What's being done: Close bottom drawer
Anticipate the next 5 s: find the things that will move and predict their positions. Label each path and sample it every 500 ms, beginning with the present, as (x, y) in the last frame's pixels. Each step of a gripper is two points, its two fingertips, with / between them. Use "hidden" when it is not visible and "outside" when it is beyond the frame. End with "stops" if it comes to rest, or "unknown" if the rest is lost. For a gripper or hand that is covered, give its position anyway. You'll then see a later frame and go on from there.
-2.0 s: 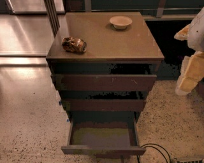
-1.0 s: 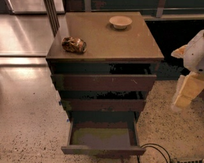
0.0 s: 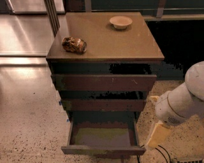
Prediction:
robot gripper with yellow fingers: (150, 98)/(148, 148) (140, 107)/(137, 152) (139, 109)/(135, 148) (136, 125)/(135, 142) (135, 149)/(135, 151) (133, 156)/(133, 157) (130, 162)/(130, 162) (123, 162)/(124, 162) (117, 162)/(117, 162) (110, 162)/(110, 162) (106, 162)/(106, 162)

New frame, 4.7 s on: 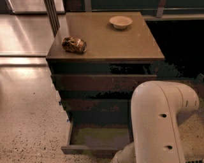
dark grey drawer: (104, 133) (104, 133) (104, 133) (104, 133) (104, 133) (104, 133) (104, 133) (104, 133) (104, 133) (104, 132) (104, 129)
robot gripper with yellow fingers: (108, 162)/(108, 162) (105, 162)/(105, 162) (102, 162)/(102, 162) (95, 162)/(95, 162) (88, 162)/(89, 162) (87, 162)/(88, 162) (87, 160)/(87, 161) (90, 158)/(90, 159) (95, 151)/(95, 153) (95, 151)/(95, 153) (96, 147)/(96, 149)

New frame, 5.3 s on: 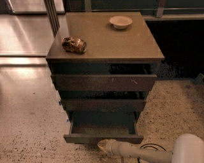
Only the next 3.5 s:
dark grey drawer: (104, 125) (104, 125) (104, 124) (104, 120) (104, 117) (104, 116) stops
robot gripper with yellow fingers: (98, 144)/(98, 145) (98, 142)/(98, 144) (99, 139)/(99, 140) (101, 133)/(101, 134) (101, 131)/(101, 133) (103, 127)/(103, 128) (105, 123)/(105, 124) (104, 124)/(104, 125)

